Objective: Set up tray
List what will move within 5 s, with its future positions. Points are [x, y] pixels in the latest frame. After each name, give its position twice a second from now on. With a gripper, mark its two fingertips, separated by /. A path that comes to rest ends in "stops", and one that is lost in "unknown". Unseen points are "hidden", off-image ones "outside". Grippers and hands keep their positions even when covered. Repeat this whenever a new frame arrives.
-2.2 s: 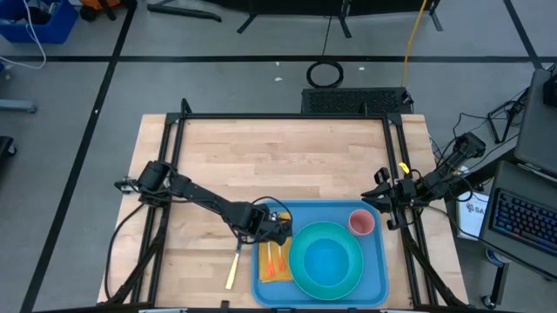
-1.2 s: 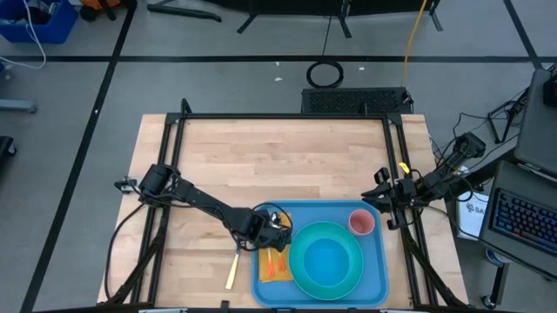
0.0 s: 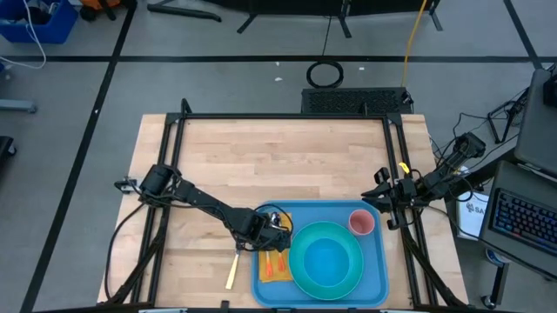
robot's left gripper: [270, 247]/[271, 247] [269, 249]/[270, 249] [271, 249]/[272, 249] [273, 245]/[274, 245] [279, 240]/[279, 240] [284, 233]/[284, 233] [284, 236]/[284, 236] [282, 238]/[282, 238] [281, 239]/[281, 239] stops

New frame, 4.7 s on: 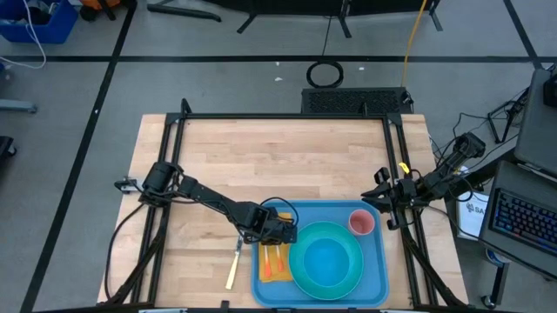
robot's left gripper: [279, 242]/[279, 242] [279, 242]/[279, 242] [278, 241]/[280, 241] [259, 248]/[260, 248] [246, 255]/[248, 255] [235, 254]/[247, 256] [234, 257]/[246, 260] [235, 260]/[246, 262] [235, 263]/[246, 264] stops

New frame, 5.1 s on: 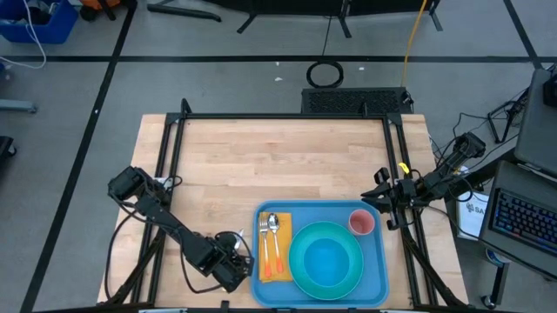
knife with cream handle: [235, 259] [234, 259] [234, 259] [234, 259] [233, 259] [233, 259] [237, 254] [243, 251] [251, 246] [258, 240] [262, 239]
robot's left gripper: [230, 263]/[242, 265] [228, 263]/[239, 265] [227, 261]/[239, 264] [228, 263]/[239, 265] [229, 262]/[237, 263] [233, 262]/[235, 263] [237, 255]/[240, 255] [242, 256]/[244, 256] [250, 249]/[253, 249] [257, 243]/[259, 243] [261, 241]/[263, 241]

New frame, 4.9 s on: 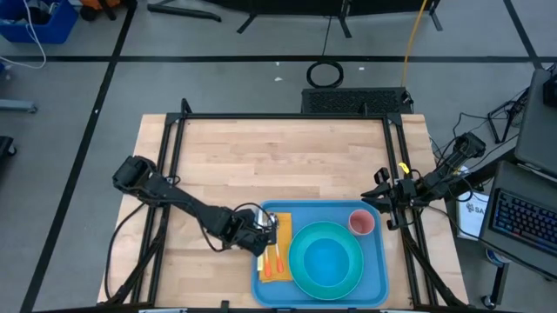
knife with cream handle: [261, 239] [265, 237] [269, 238] [278, 240] [281, 242] stops
robot's left gripper: [260, 242]/[262, 242] [265, 239]/[267, 239] [269, 240]/[271, 240] [278, 243]/[280, 243] [281, 245]/[283, 245] [282, 244]/[285, 244] [285, 246]/[288, 246] [284, 245]/[287, 245] [282, 246]/[289, 245] [278, 245]/[286, 245] [279, 229]/[279, 229]

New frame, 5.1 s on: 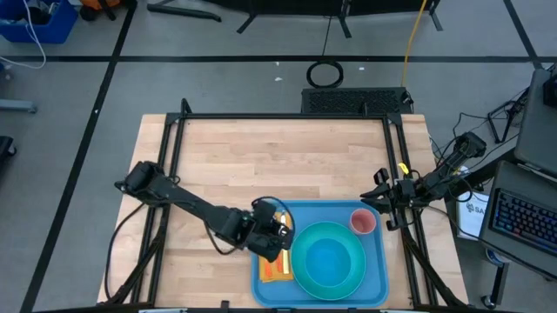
robot's left gripper: [281, 224]/[281, 225] [282, 211]/[282, 211] [269, 222]/[269, 222] [240, 209]/[240, 212] [221, 189]/[220, 192] [220, 191]/[220, 194] [222, 197]/[222, 200] stops

